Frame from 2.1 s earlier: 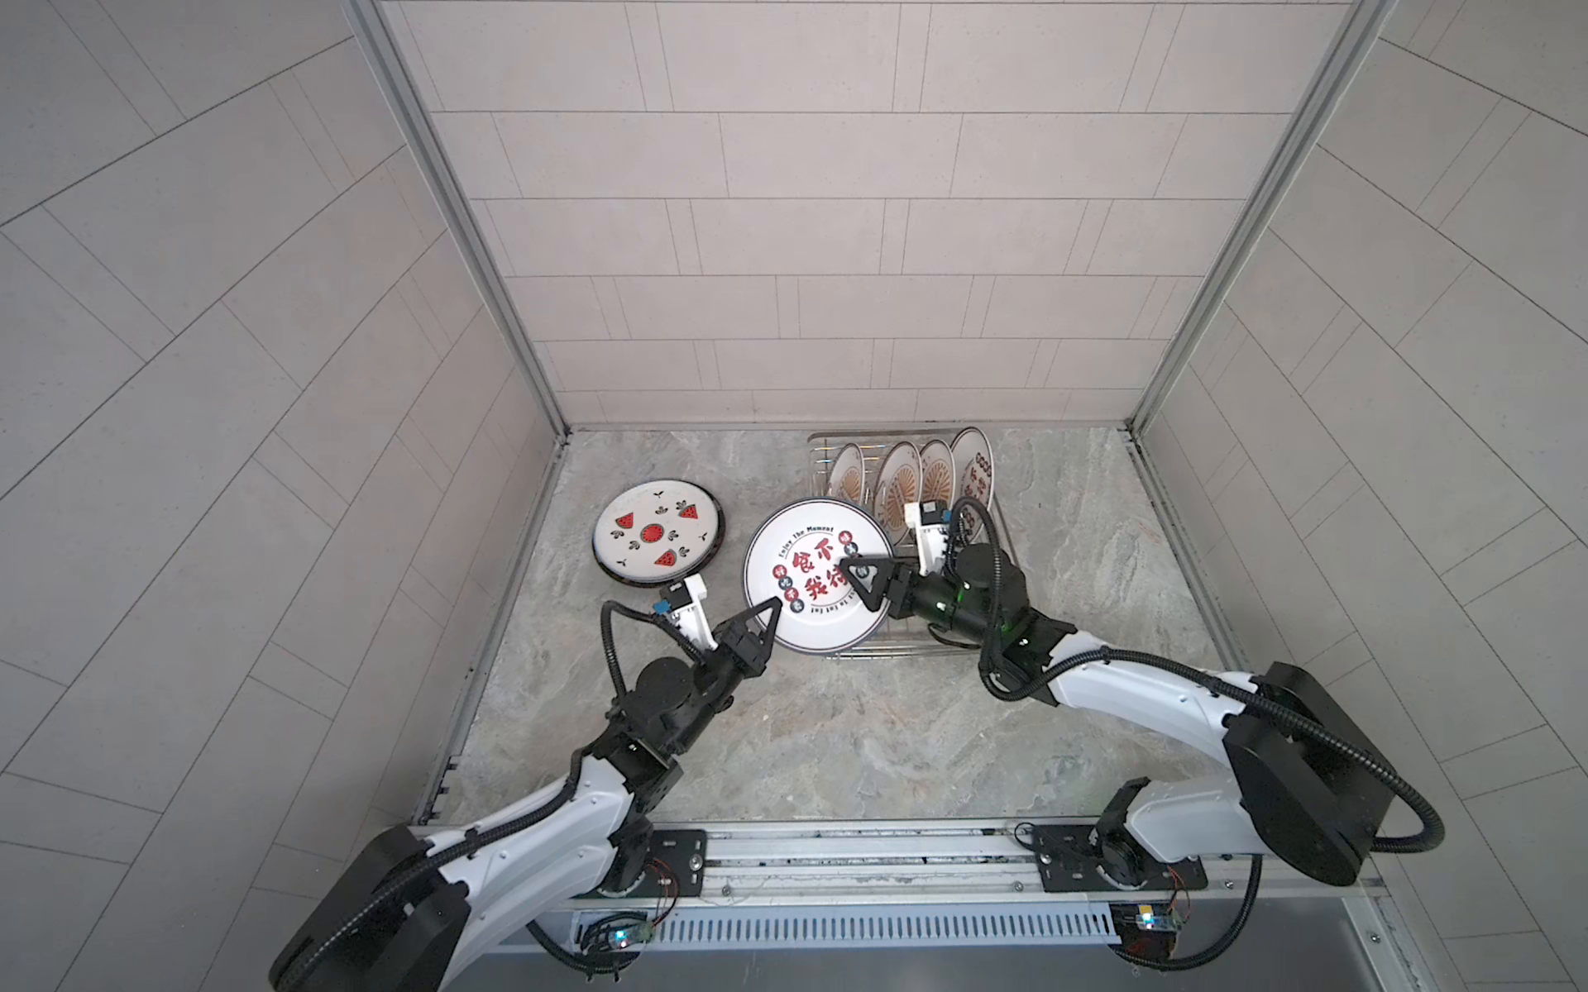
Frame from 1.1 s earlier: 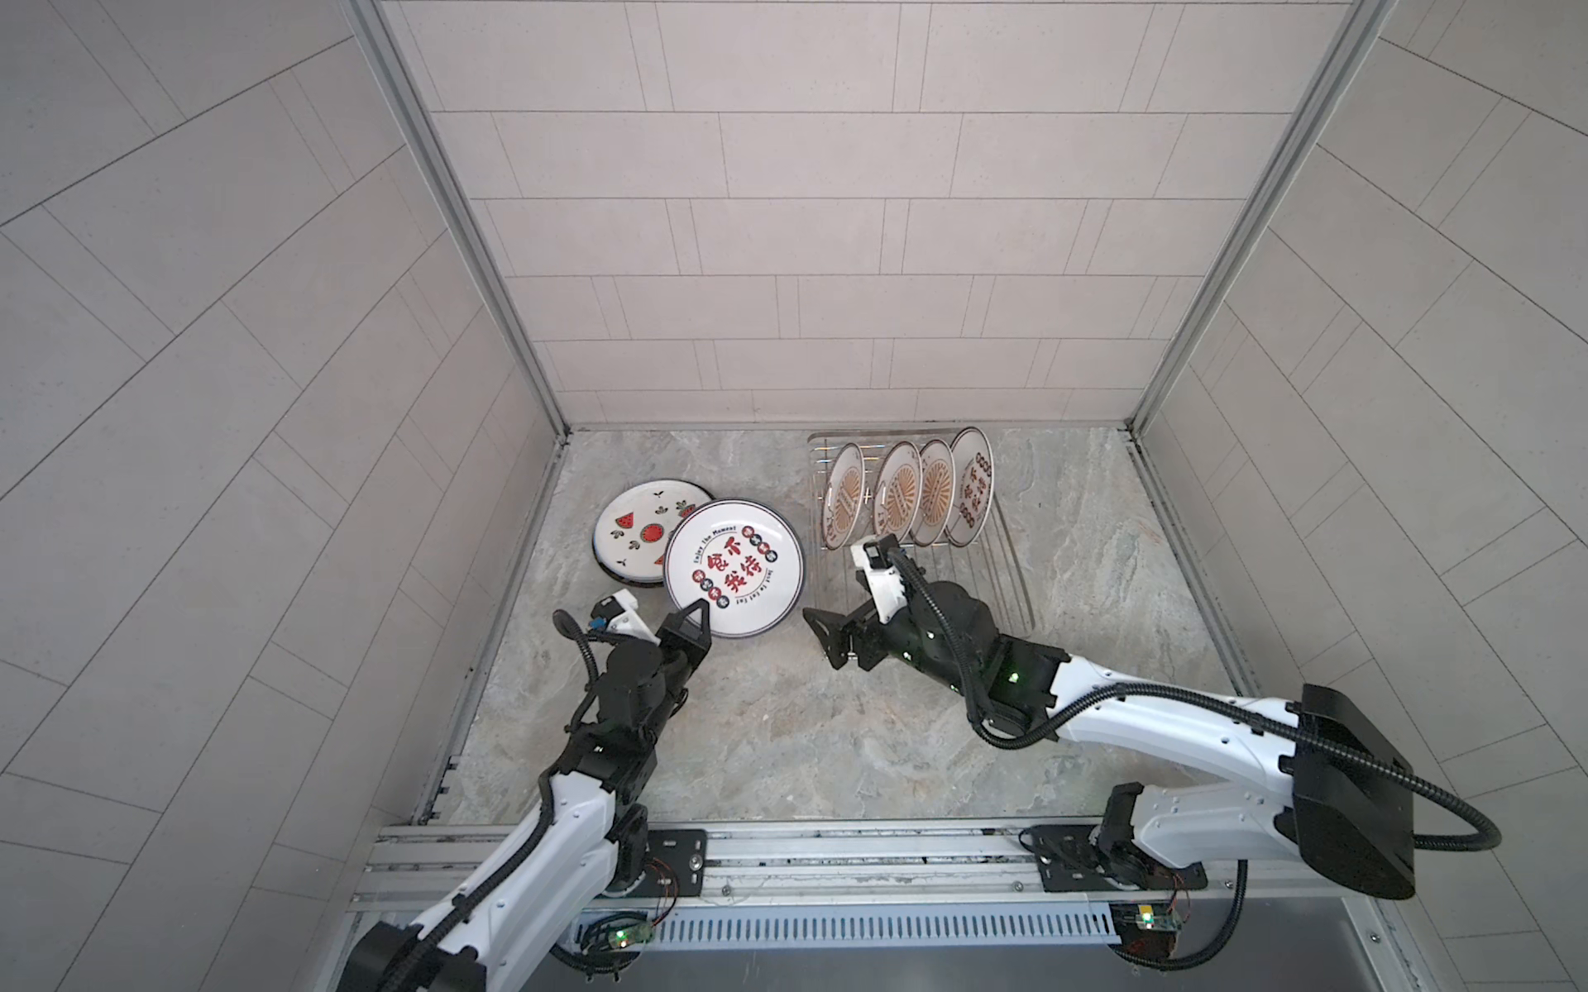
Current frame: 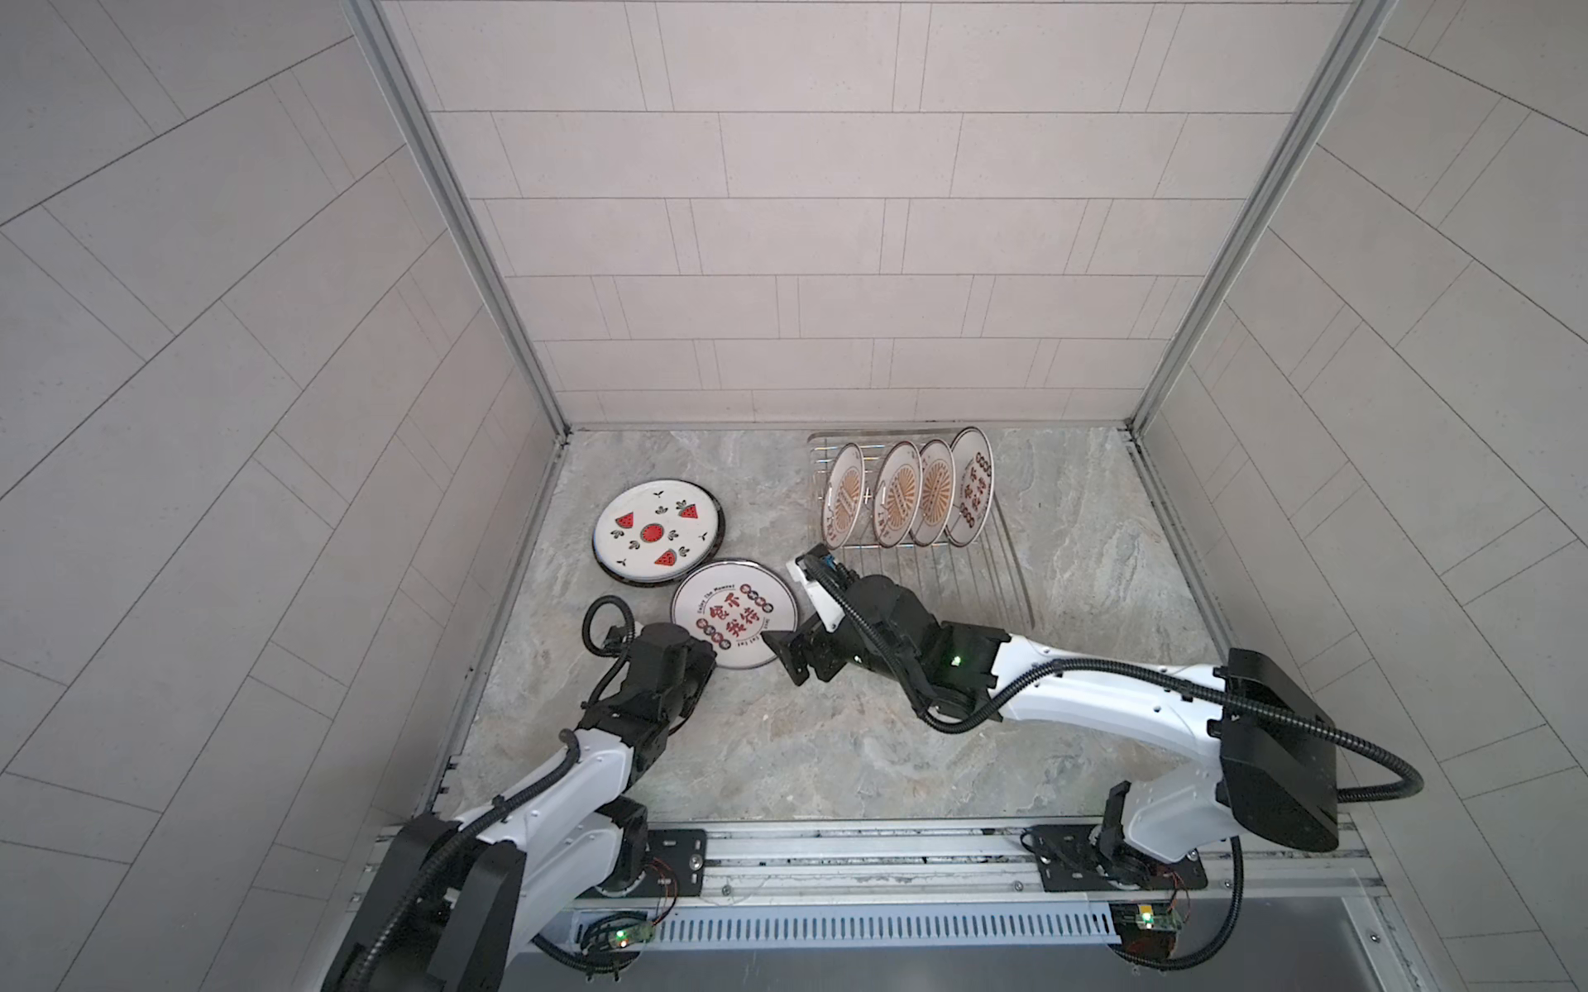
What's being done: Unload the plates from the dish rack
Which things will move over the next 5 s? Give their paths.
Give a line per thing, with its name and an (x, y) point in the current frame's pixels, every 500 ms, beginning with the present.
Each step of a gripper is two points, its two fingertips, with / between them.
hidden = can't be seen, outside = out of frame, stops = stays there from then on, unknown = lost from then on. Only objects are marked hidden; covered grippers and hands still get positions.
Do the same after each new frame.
left gripper: (710, 642)/(707, 650) (717, 642)/(714, 652) (719, 635)/(717, 655) (710, 621)/(709, 650) (697, 603)/(702, 639) (733, 598)/(730, 646) (776, 606)/(758, 664) (804, 615)/(779, 675) stops
right gripper: (762, 635)/(797, 682) (762, 635)/(794, 682) (762, 635)/(794, 682) (768, 633)/(803, 682) (811, 613)/(842, 670) (896, 559)/(908, 616) (955, 519)/(954, 569) (978, 479)/(968, 516) (983, 469)/(958, 498) (980, 466)/(953, 491) (973, 470)/(956, 485)

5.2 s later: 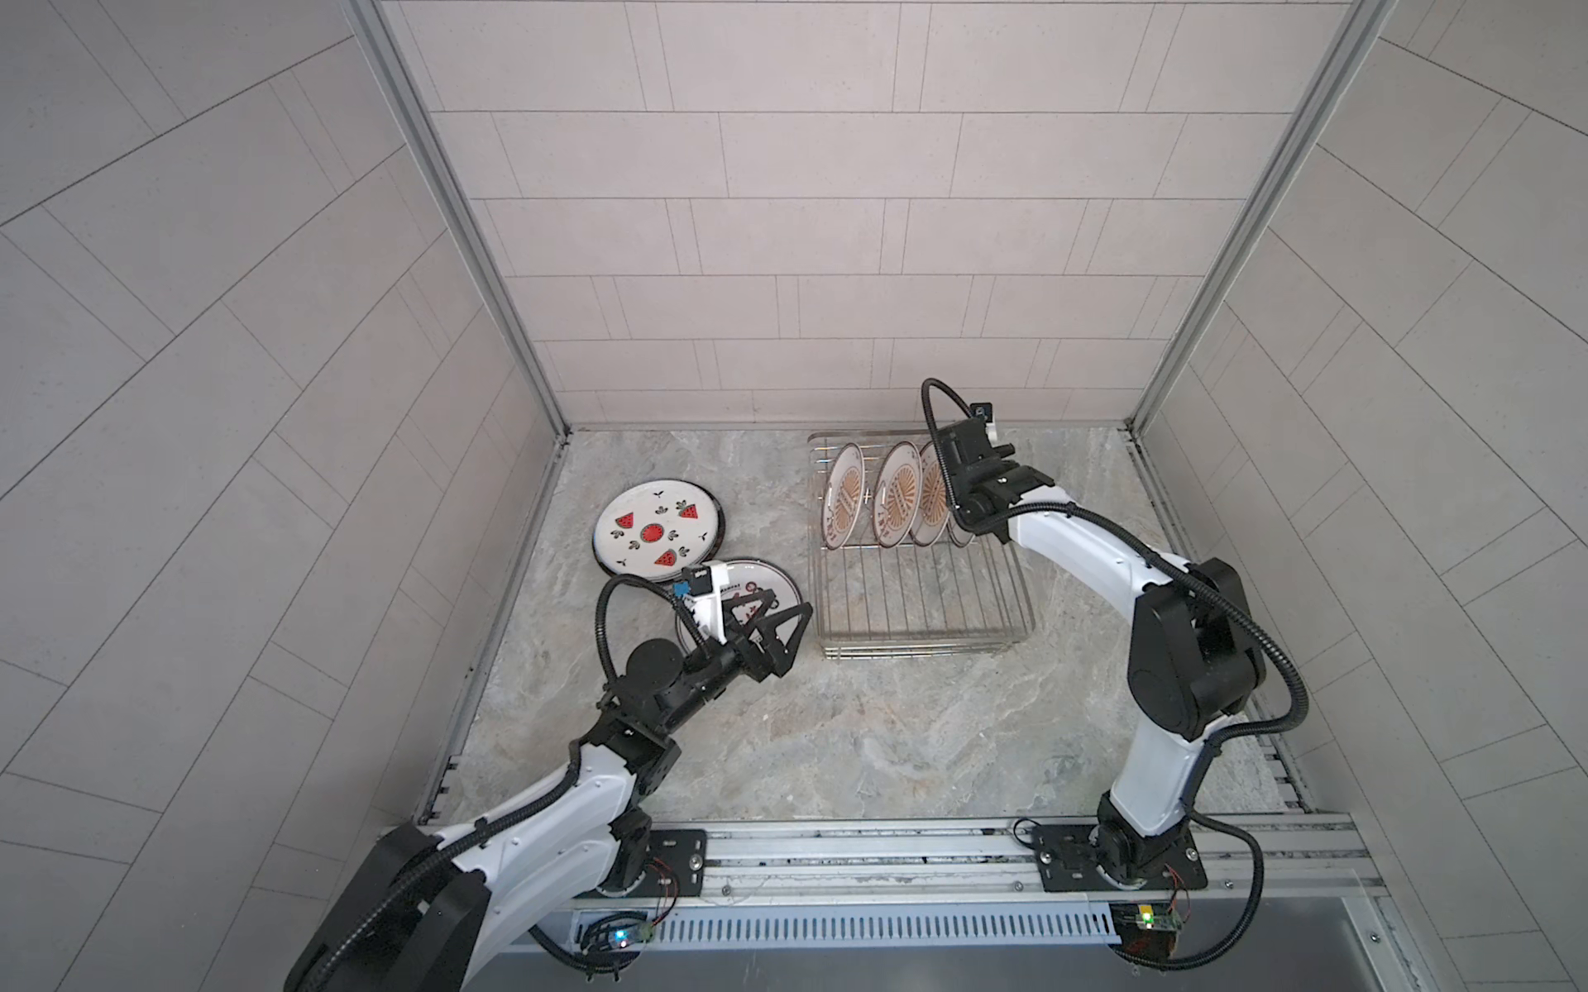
white plate with red characters: (968, 486) (972, 484) (992, 486) (1011, 498) (961, 519) (887, 545) (844, 567) (822, 574) (810, 573) (800, 573) (797, 575)
left gripper: (811, 608)/(784, 667) (806, 608)/(782, 670) (806, 608)/(782, 670) (806, 609)/(782, 671) (808, 610)/(782, 672) (807, 608)/(783, 669) (794, 603)/(775, 661) (780, 600)/(768, 636) (771, 602)/(764, 616) stops
right gripper: (970, 471)/(958, 484) (974, 476)/(964, 484) (993, 489)/(985, 497) (1024, 510)/(1019, 521) (997, 518)/(999, 529) (928, 533)/(935, 543) (888, 553)/(895, 563) (865, 559)/(873, 569) (852, 558)/(859, 568) (841, 558)/(849, 569) (832, 561)/(848, 584)

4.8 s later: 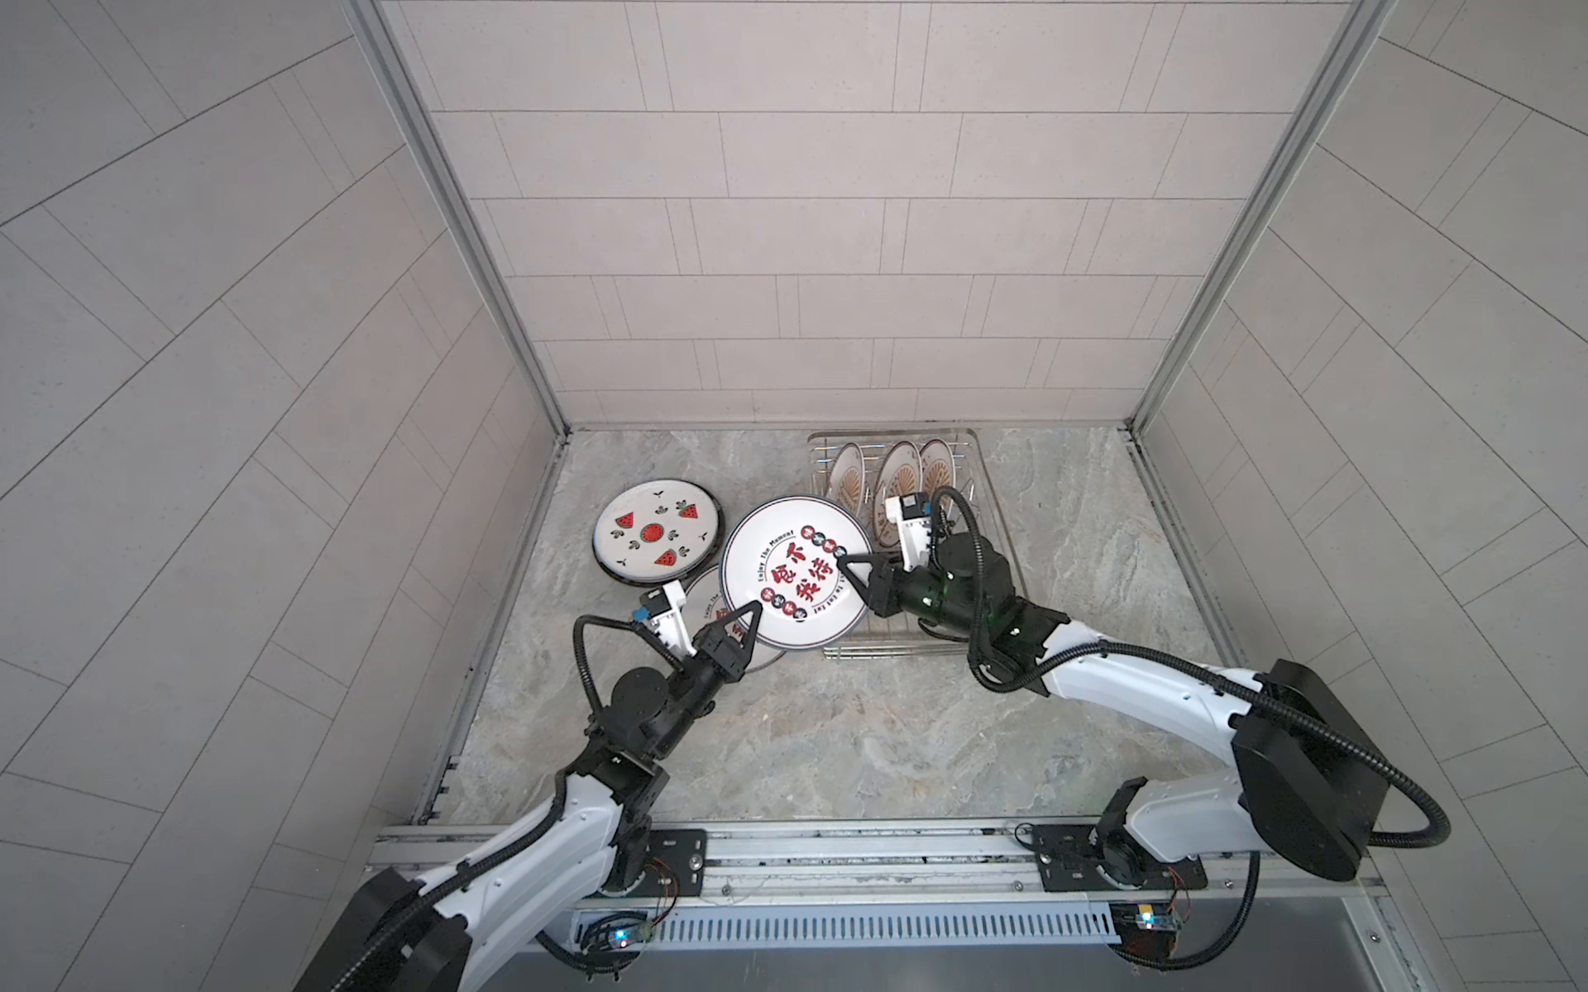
white plate with red characters: (797, 573) (797, 580) (788, 580) (751, 574) (734, 577) (718, 584) (721, 594) (728, 604) stops
left gripper: (759, 603)/(754, 613) (759, 610)/(754, 620) (751, 608)/(746, 620) (720, 608)/(719, 620) (706, 614)/(704, 624) (693, 621)/(692, 631) (696, 629)/(695, 639) (704, 638)/(702, 646) (710, 644)/(708, 652) (712, 634)/(710, 652) (711, 622)/(710, 651)
right gripper: (836, 558)/(844, 570) (824, 568)/(856, 610) (830, 572)/(858, 620) (821, 597)/(853, 650) (787, 607)/(821, 659) (775, 610)/(810, 662) stops

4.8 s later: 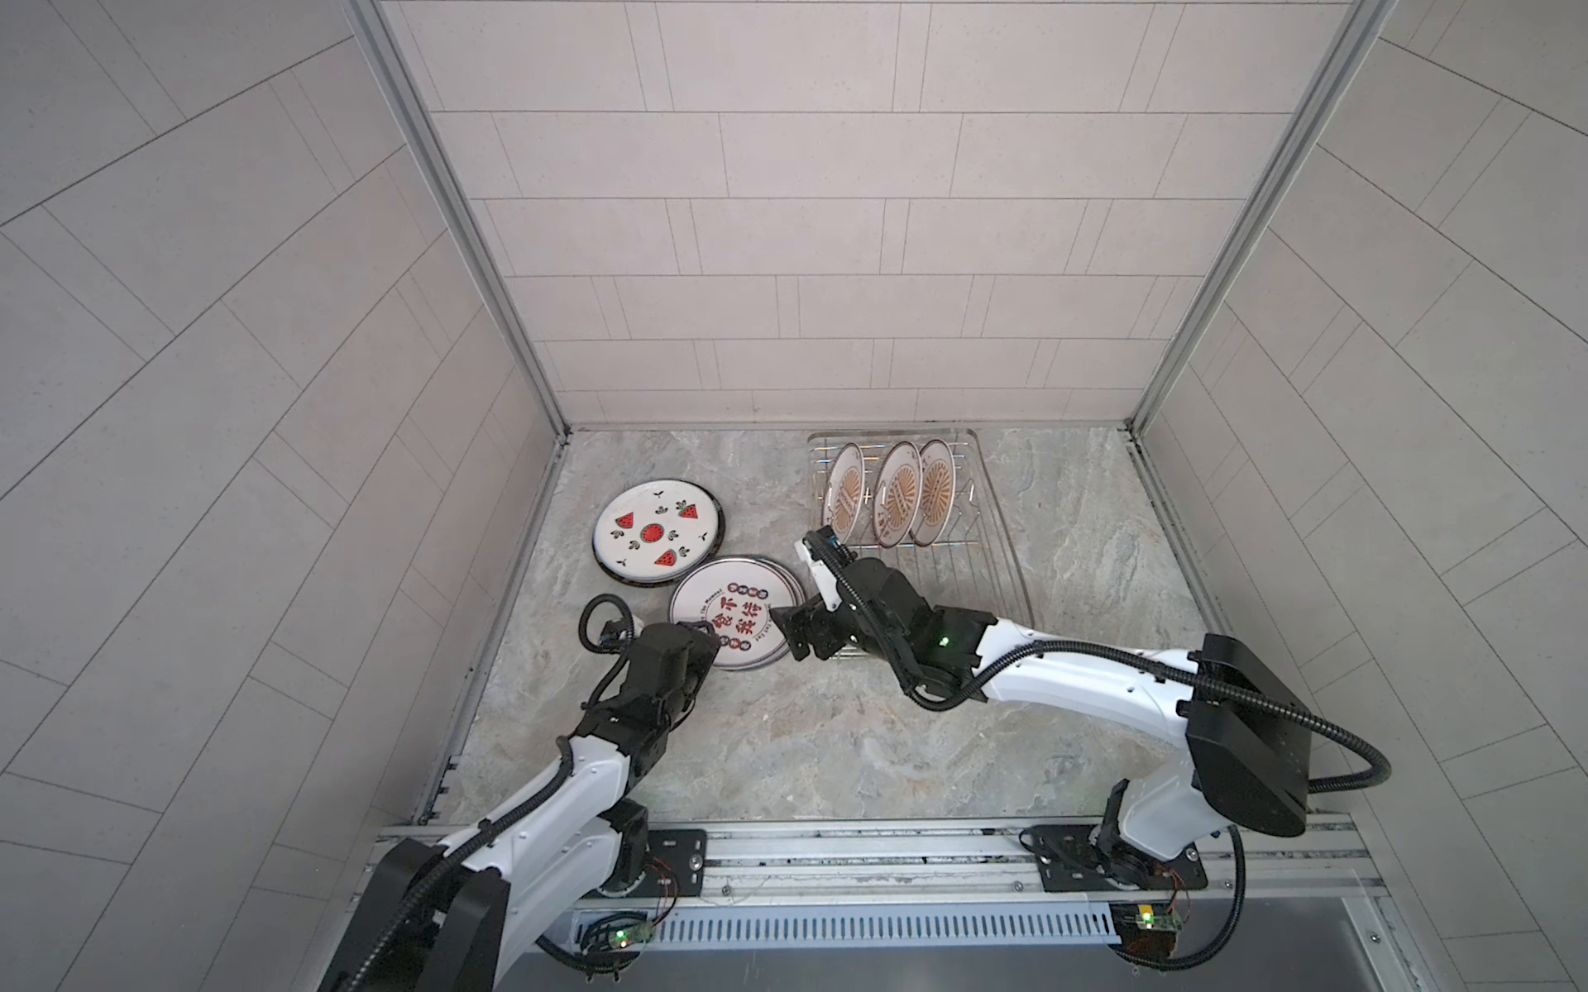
left gripper: (712, 625)/(710, 652) (709, 617)/(711, 649) (707, 612)/(712, 646) (707, 612)/(712, 645) (707, 599)/(716, 637) (747, 587)/(741, 641) (777, 587)/(762, 639) (779, 584)/(763, 636) (758, 580)/(750, 635) stops
right gripper: (769, 610)/(799, 657) (769, 610)/(799, 657) (769, 610)/(799, 657) (769, 610)/(799, 657) (777, 616)/(807, 663) (805, 588)/(825, 643) (827, 543)/(837, 590) (840, 502)/(843, 545) (848, 475)/(833, 515) (847, 472)/(823, 505) (840, 471)/(818, 498)

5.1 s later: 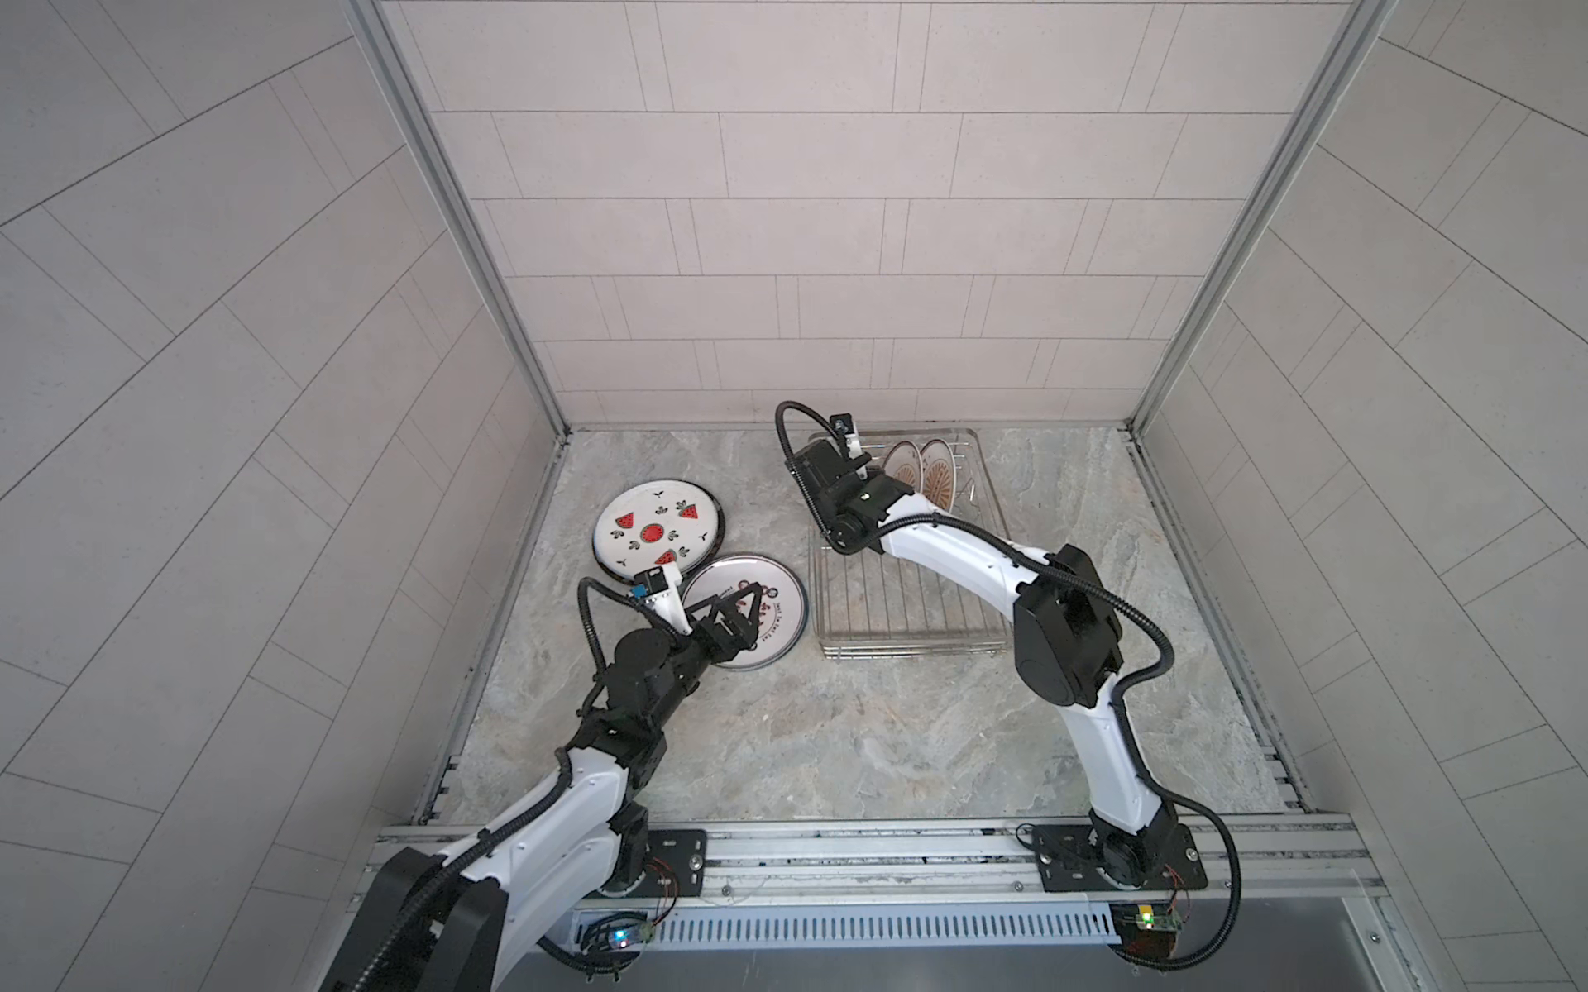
plate with orange sunburst: (844, 496) hidden hidden hidden (863, 501) (880, 521) (878, 549) (858, 570) (843, 582) stops
left gripper: (759, 585)/(752, 640) (759, 585)/(752, 640) (759, 585)/(752, 640) (759, 585)/(752, 640) (756, 585)/(748, 642) (764, 593)/(752, 650) (788, 602)/(766, 660) (805, 602)/(781, 660) (808, 593)/(789, 635) (803, 586)/(793, 602) (798, 587)/(790, 601)
right gripper: (839, 471)/(816, 496) (832, 477)/(820, 490) (829, 481)/(819, 491) (846, 486)/(836, 496) (868, 497)/(862, 507) (907, 510)/(908, 520) (914, 526)/(920, 536) (895, 540)/(903, 550) (880, 550)/(888, 560) (873, 551)/(885, 565) (854, 561)/(882, 590)

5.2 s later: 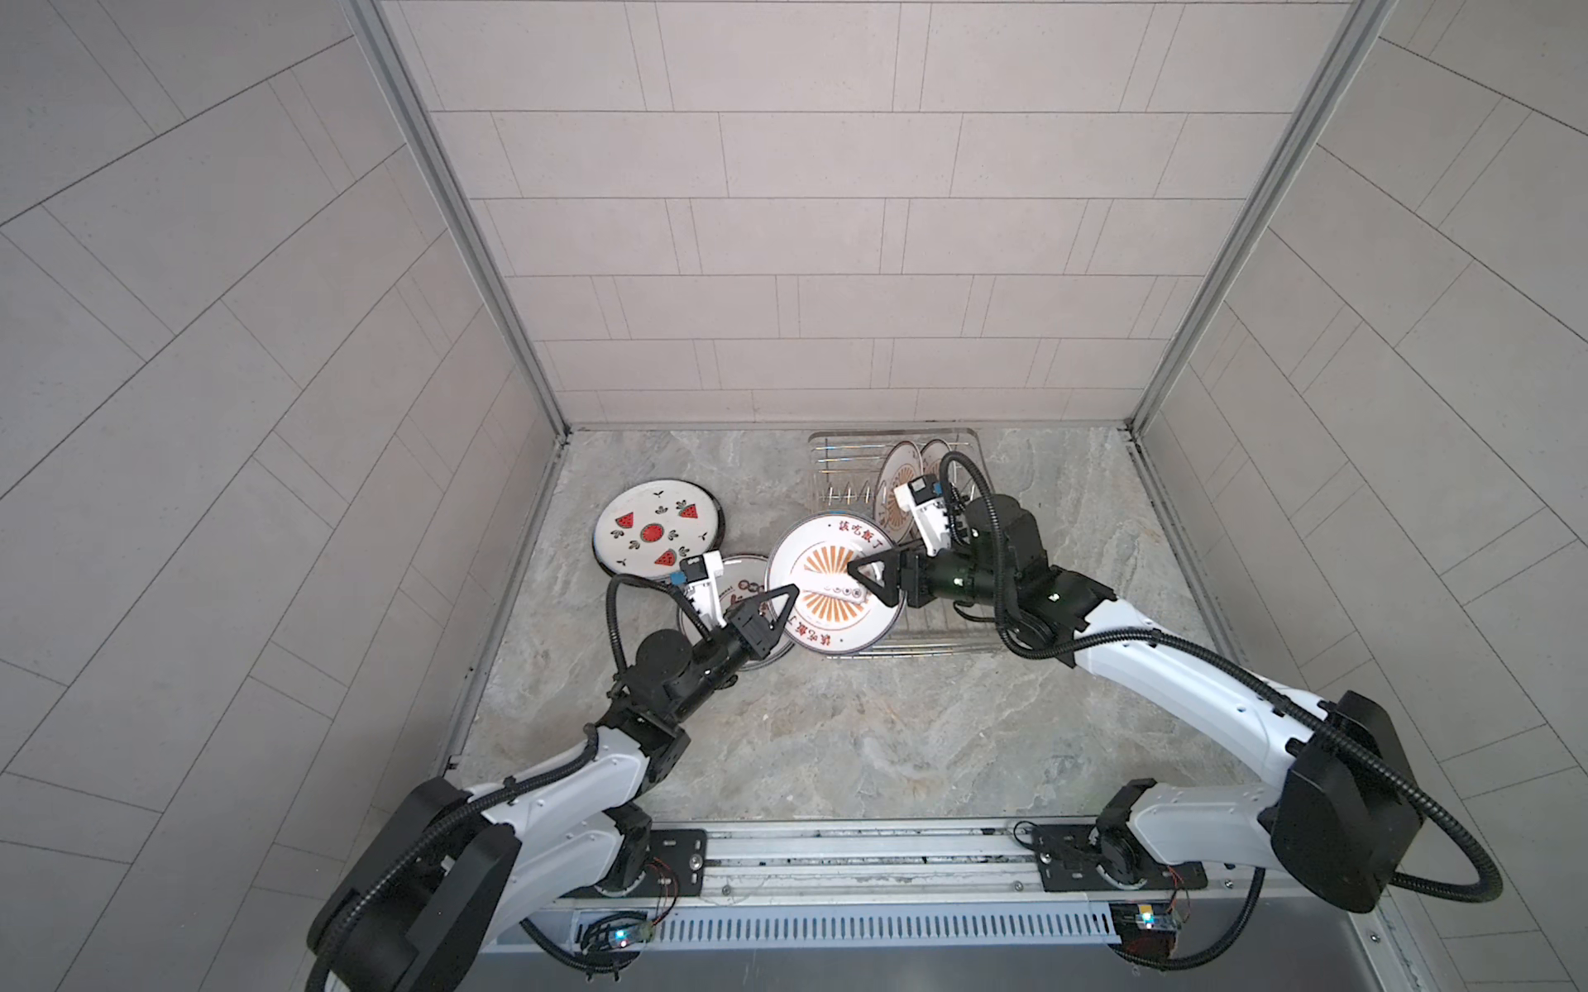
plate with orange sunburst: (834, 583) (822, 579) (791, 571) (754, 572) (733, 588) (729, 606) stops
left gripper: (797, 588)/(789, 600) (785, 584)/(780, 596) (754, 580)/(750, 594) (721, 585)/(718, 599) (703, 602)/(701, 615) (700, 619)/(697, 631) (702, 626)/(701, 641) (708, 620)/(709, 646) (711, 612)/(715, 645) stops
right gripper: (846, 565)/(881, 600) (850, 564)/(885, 606) (844, 579)/(881, 625) (829, 597)/(865, 646) (802, 605)/(834, 651) (781, 613)/(813, 656) stops

